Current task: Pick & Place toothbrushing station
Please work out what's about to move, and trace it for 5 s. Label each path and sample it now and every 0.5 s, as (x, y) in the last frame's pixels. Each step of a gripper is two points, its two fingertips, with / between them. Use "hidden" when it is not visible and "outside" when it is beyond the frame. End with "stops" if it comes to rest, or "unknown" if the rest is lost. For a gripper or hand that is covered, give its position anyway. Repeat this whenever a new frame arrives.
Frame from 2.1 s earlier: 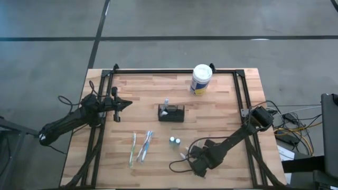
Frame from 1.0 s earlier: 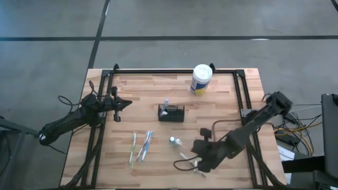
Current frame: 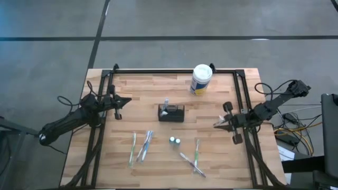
pink toothbrush: (218, 122) (224, 121) (225, 121) (226, 113) (211, 101) (186, 95) (184, 97) (181, 100) (179, 103) (179, 105) (180, 107)
robot's right gripper: (215, 128)/(215, 127) (220, 127)/(220, 126) (219, 126)/(219, 126) (223, 116)/(223, 116) (204, 100)/(204, 100) (181, 99)/(181, 98) (179, 102)/(179, 101) (178, 103)/(178, 102) (177, 104)/(177, 104) (178, 106)/(178, 106) (177, 108)/(177, 106)

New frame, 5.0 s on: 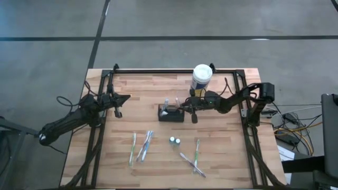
robot's right gripper: (177, 108)/(177, 106) (177, 108)/(177, 105) (183, 103)/(183, 98) (205, 98)/(205, 98) (212, 103)/(212, 103) (210, 107)/(210, 107) (210, 108)/(210, 108) (207, 120)/(207, 120) (201, 147)/(202, 145) (187, 162)/(189, 153) (186, 163)/(188, 153)

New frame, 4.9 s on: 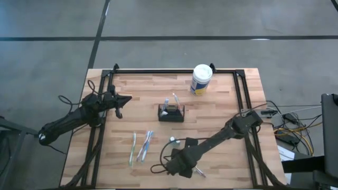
purple toothbrush: (193, 165) (193, 165) (193, 165) (185, 159) (187, 139) (202, 115) (215, 106) (215, 107) (215, 108) (216, 110) (219, 108)
robot's left gripper: (131, 97)/(132, 98) (131, 97)/(132, 98) (131, 97)/(132, 98) (131, 97)/(132, 98) (131, 97)/(131, 98) (130, 96)/(130, 97) (129, 93)/(129, 93) stops
robot's right gripper: (187, 162)/(189, 152) (188, 163)/(190, 154) (187, 163)/(189, 157) (187, 155)/(187, 155) (181, 138)/(180, 138) (204, 111)/(204, 110) (217, 105)/(217, 105) (213, 106)/(213, 106) (221, 106)/(221, 106) (217, 109)/(217, 109) (217, 109)/(217, 109)

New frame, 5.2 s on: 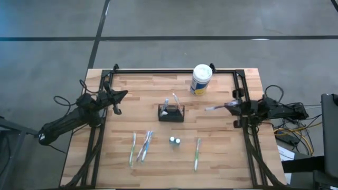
purple toothbrush: (221, 106) (205, 101) (180, 106) (182, 109) (178, 112) (177, 112) stops
robot's right gripper: (224, 105)/(224, 105) (202, 99)/(202, 98) (179, 103)/(179, 103) (181, 106)/(181, 106) (175, 111)/(175, 111) (173, 113)/(173, 112) (176, 112)/(176, 112) (177, 113)/(177, 109) (186, 107)/(186, 100) (213, 102)/(213, 101) (217, 106)/(217, 106)

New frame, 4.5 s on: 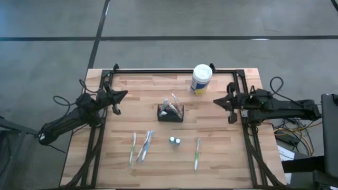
green toothbrush: (133, 150) (133, 150) (133, 150) (133, 150) (133, 150) (133, 150) (133, 150) (132, 150) (130, 144) (128, 132) (138, 111)
robot's left gripper: (128, 91)/(128, 92) (129, 93)/(129, 93) (126, 94)/(126, 94) (122, 88)/(122, 88) (129, 107)/(129, 107) (127, 131)/(129, 134) (130, 139)/(136, 146) (132, 144)/(138, 150) (133, 145)/(134, 146) (136, 130)/(136, 131) (136, 110)/(136, 111)
robot's right gripper: (213, 102)/(213, 101) (217, 106)/(217, 106) (215, 109)/(215, 109) stops

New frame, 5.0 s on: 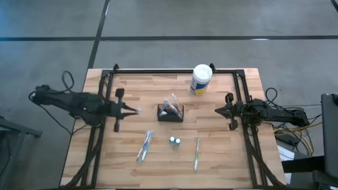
green toothbrush: (138, 111) (135, 106) (133, 106) (129, 102) (136, 99) (152, 98) (159, 102) (163, 106) stops
robot's left gripper: (136, 110)/(136, 111) (134, 104)/(134, 105) (133, 105)/(133, 106) (133, 105)/(133, 106) (134, 93)/(134, 94) (151, 95)/(151, 96) (159, 99)/(159, 100) (164, 103)/(164, 104) (165, 106)/(165, 106) (163, 102)/(163, 107) (147, 94)/(147, 101)

